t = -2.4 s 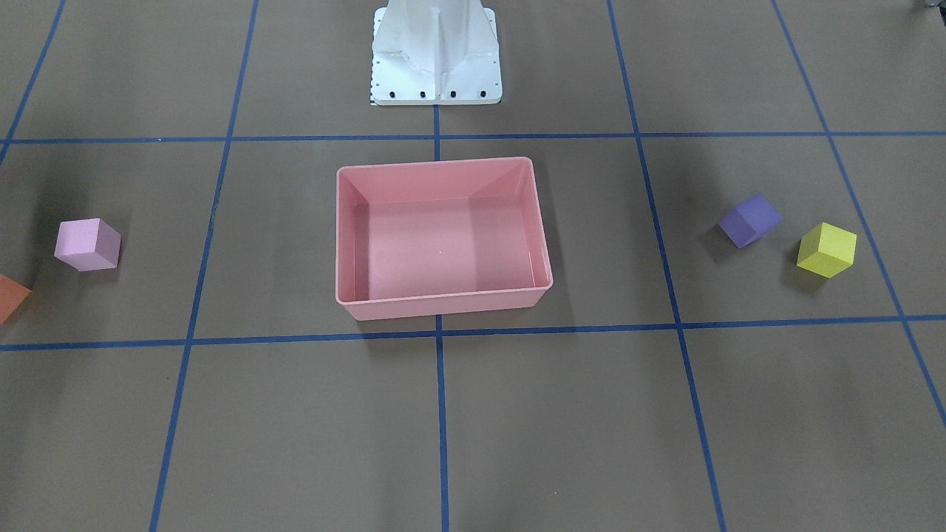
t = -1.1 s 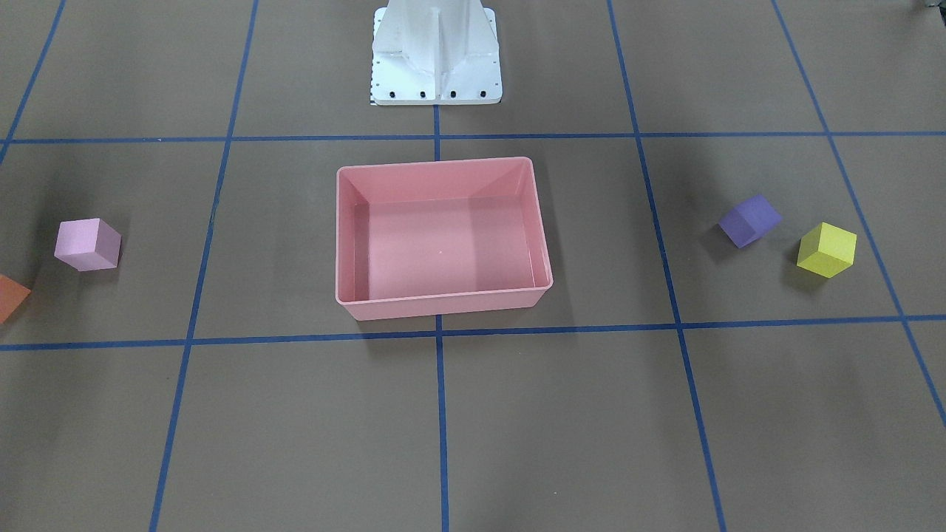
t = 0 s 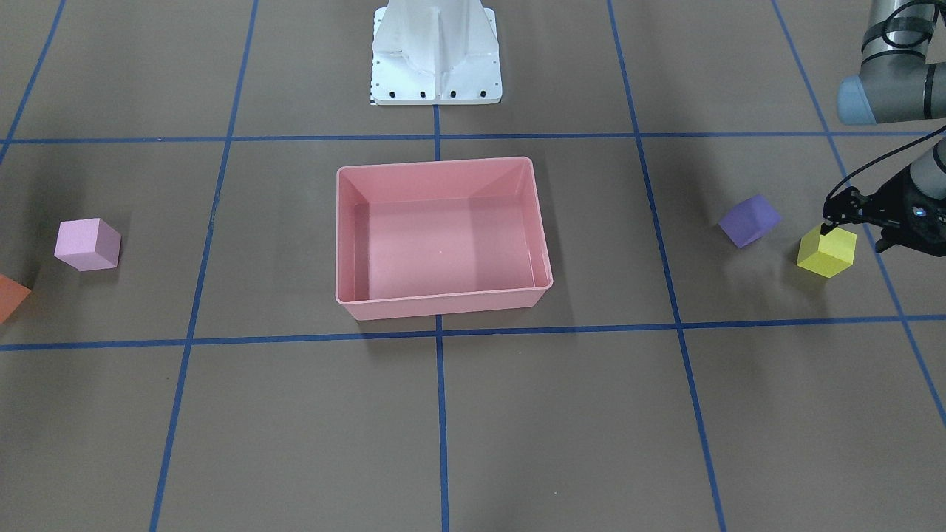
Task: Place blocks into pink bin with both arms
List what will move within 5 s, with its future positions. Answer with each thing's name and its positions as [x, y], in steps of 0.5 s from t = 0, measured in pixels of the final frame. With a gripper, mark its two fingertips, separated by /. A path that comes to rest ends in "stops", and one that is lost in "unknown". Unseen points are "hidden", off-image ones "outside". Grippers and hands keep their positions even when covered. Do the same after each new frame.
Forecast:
yellow block: [826, 250] [826, 250] [824, 250] [821, 250] [819, 250] [815, 248] [789, 235] [762, 222] [701, 205] [611, 185] [540, 188]
robot's left gripper: [874, 250]/[823, 233] [870, 247]/[820, 230] [861, 248]/[813, 231] [846, 251]/[805, 236] [834, 249]/[806, 238] [832, 248]/[804, 237] [812, 251]/[784, 240] [779, 221]/[748, 210] [734, 205]/[701, 197] [636, 180]/[603, 174] [538, 164]/[506, 160]
robot's right gripper: outside outside outside [20, 278]/outside [3, 268]/outside [3, 267]/outside outside [4, 284]/outside [3, 293]/outside outside outside

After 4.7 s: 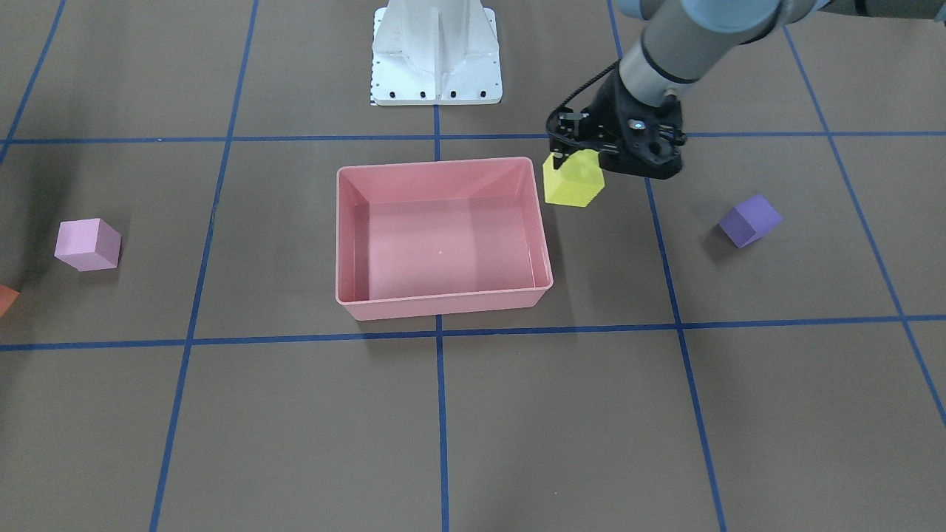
yellow block: [573, 177] [517, 195] [479, 212] [476, 226] stops
orange block: [0, 299] [15, 325] [78, 332] [233, 299] [324, 264] [385, 229] [404, 225] [408, 231] stops
robot's left gripper: [588, 171]/[555, 165] [517, 172]/[484, 168] [491, 204]/[459, 202] [507, 210]/[454, 206] [614, 206]/[559, 196] [725, 211]/[670, 196] [790, 208]/[736, 205] [792, 210]/[746, 226] [788, 223]/[750, 243] [783, 217]/[747, 237] [751, 215]/[723, 231]
robot's right gripper: outside [6, 317]/outside [72, 337]/[44, 322] [243, 301]/[217, 286] [371, 248]/[343, 235] [415, 216]/[387, 206] [415, 214]/[371, 199] [352, 228]/[306, 214] [261, 248]/[211, 236] [233, 253]/[183, 241] [164, 254]/[114, 240]

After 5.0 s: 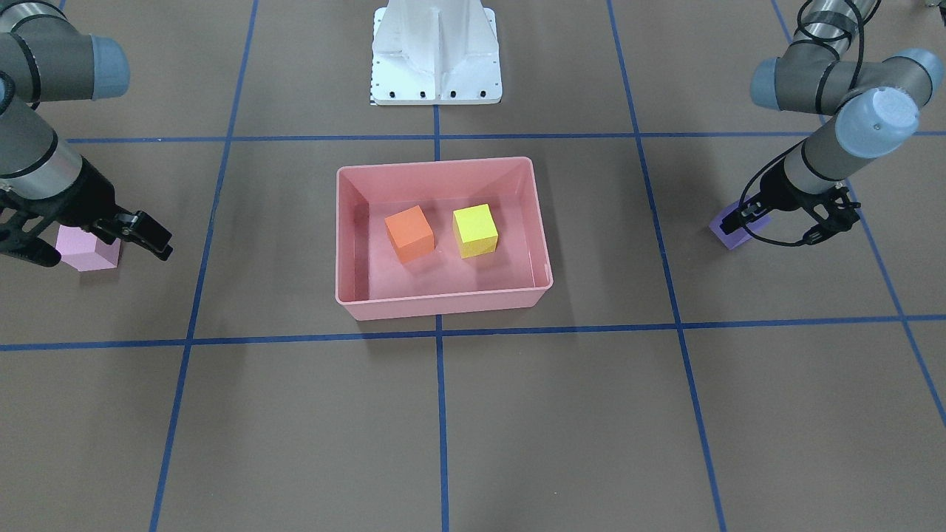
purple block: [739, 223] [693, 209] [648, 196] [584, 187] [502, 182] [461, 184] [456, 194] [457, 202] stops
pink block: [87, 244] [87, 244] [87, 244] [90, 244] [95, 245] [143, 244] [252, 224] [345, 199] [357, 200] [368, 201] [375, 202]
robot's left gripper: [752, 215]/[723, 231] [735, 214]/[711, 227] [678, 193]/[651, 203] [586, 166]/[553, 173] [511, 163]/[476, 170] [470, 174]/[436, 180] [470, 182]/[437, 188] [494, 183]/[441, 194] [534, 191]/[477, 206] [548, 201]/[492, 217] [576, 208]/[520, 225]
robot's right gripper: [167, 255]/[117, 241] [107, 238]/[53, 228] [98, 240]/[42, 235] [106, 246]/[52, 247] [108, 242]/[60, 243] [137, 245]/[102, 246] [277, 219]/[242, 214] [370, 185]/[341, 182] [387, 176]/[359, 172] [393, 175]/[347, 169] [352, 193]/[299, 183]

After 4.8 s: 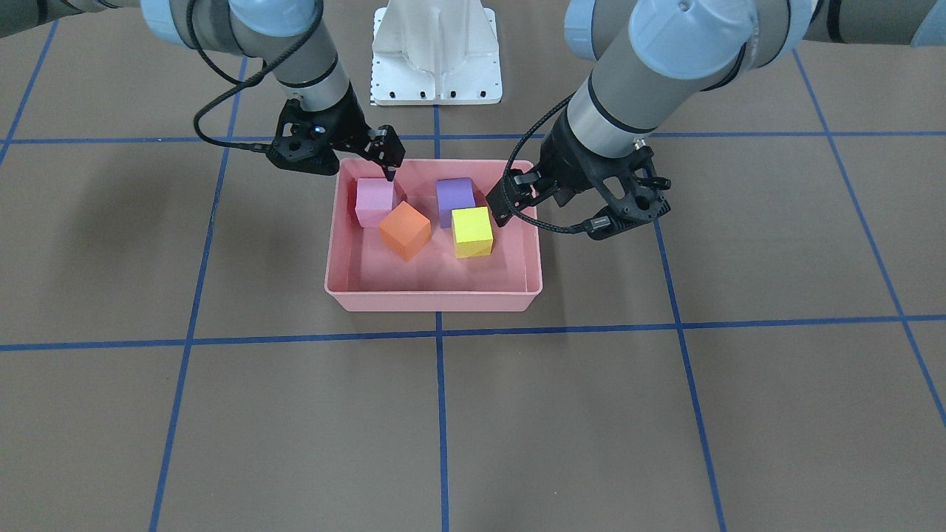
robot's left gripper: [559, 204]/[503, 222] [678, 221]/[622, 229] [873, 234]/[811, 228] outside/[924, 213] outside outside outside outside outside stops
robot's right gripper: [381, 181]/[328, 173] [232, 227]/[177, 214] [32, 278]/outside outside outside outside outside outside outside outside outside

